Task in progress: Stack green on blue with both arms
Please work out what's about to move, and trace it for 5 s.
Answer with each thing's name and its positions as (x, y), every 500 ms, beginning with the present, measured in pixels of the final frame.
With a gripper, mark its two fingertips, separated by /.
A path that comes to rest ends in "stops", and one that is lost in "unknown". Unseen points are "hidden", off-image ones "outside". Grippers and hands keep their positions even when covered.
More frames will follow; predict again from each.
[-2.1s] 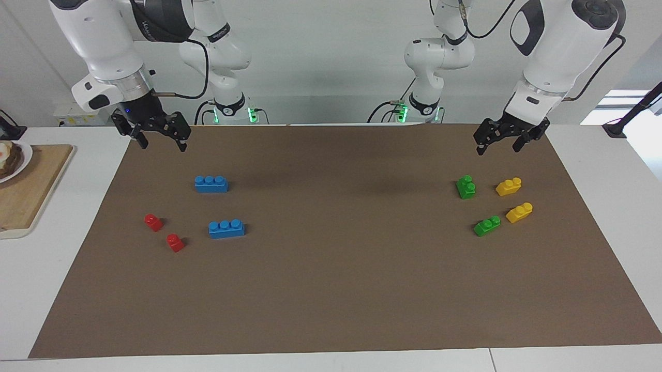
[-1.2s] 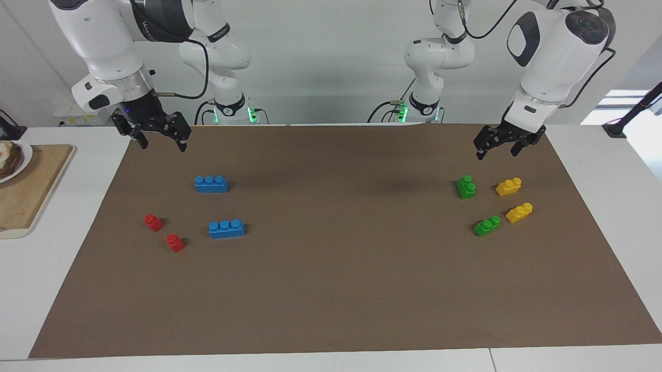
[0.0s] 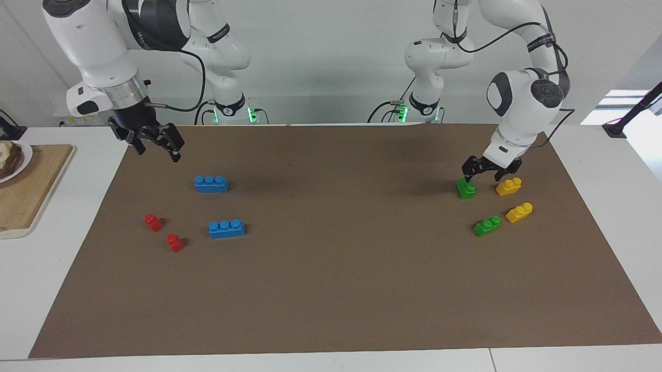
blue toy brick: (227, 229) (227, 229) (227, 229) (227, 229) (227, 229) (227, 229) (227, 229) (227, 229) (227, 230) (242, 228) (293, 215)
green toy brick: (465, 187) (465, 187) (465, 187) (465, 187) (467, 188) (474, 190) (469, 191) (458, 191) (451, 191) (442, 190) (440, 191)
robot's left gripper: (469, 180)/(496, 179) (465, 183)/(491, 182) (460, 184)/(483, 183) (457, 186)/(478, 184) (459, 186)/(468, 186) (468, 187)/(477, 185) (463, 190)/(471, 186) (452, 192)/(457, 186) (444, 193)/(449, 187) (437, 193)/(440, 186) (434, 195)/(436, 187)
robot's right gripper: (144, 153)/(176, 160) (164, 165)/(178, 184) (185, 187)/(187, 212) (200, 210)/(199, 236) (212, 216)/(212, 242) (220, 218)/(221, 243) (218, 220)/(218, 244) (216, 223)/(215, 243) (218, 230)/(217, 239) (225, 231)/(224, 240) (286, 218)/(286, 228)

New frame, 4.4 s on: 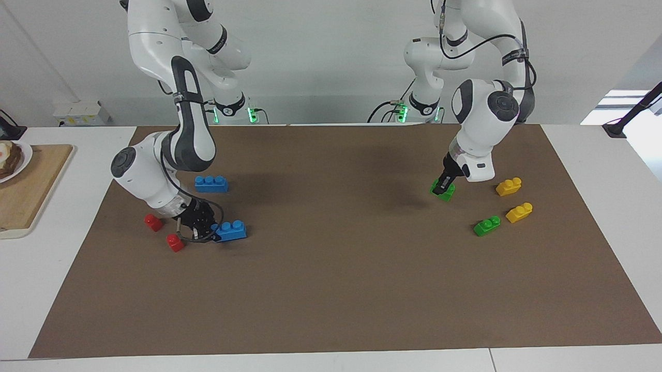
blue toy brick: (229, 231) (280, 218) (331, 205) (358, 205) (359, 212) stops
green toy brick: (443, 190) (440, 191) (438, 191) (434, 191) (423, 193) (411, 196) (386, 197) (376, 201) (369, 205) stops
robot's left gripper: (437, 193)/(441, 186) (435, 195)/(437, 187) (433, 195)/(434, 187) (430, 197)/(432, 189) (419, 199)/(418, 191) (410, 203)/(407, 194) (383, 204)/(380, 195) (367, 208)/(364, 199) (365, 211)/(362, 203) stops
robot's right gripper: (219, 231)/(219, 240) (265, 225)/(265, 234) (334, 199)/(334, 208) (347, 202)/(348, 211) (349, 211)/(350, 219) stops

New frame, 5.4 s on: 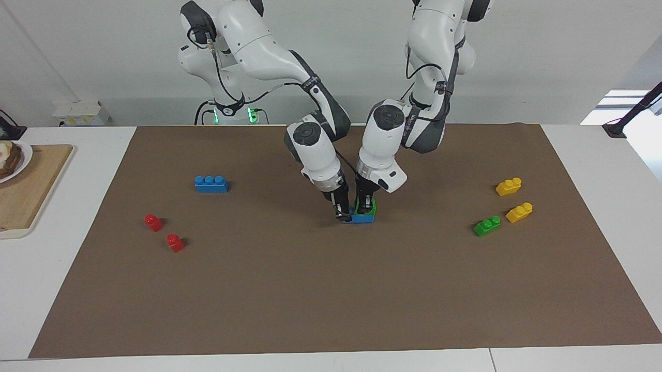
robot's left gripper: (361, 213)/(361, 205) (364, 215)/(363, 204) (382, 226)/(377, 203) (409, 219)/(405, 195) (438, 200)/(445, 177) (474, 176)/(494, 161) (491, 153)/(519, 146) (490, 155)/(518, 150) (489, 152)/(521, 150) stops
robot's right gripper: (349, 213)/(350, 221) (349, 213)/(350, 221) (347, 212)/(348, 223) (345, 206)/(345, 228) (328, 207)/(326, 231) (277, 204)/(287, 225) (198, 194)/(225, 203) (150, 153)/(184, 158) (137, 146)/(170, 151) stops

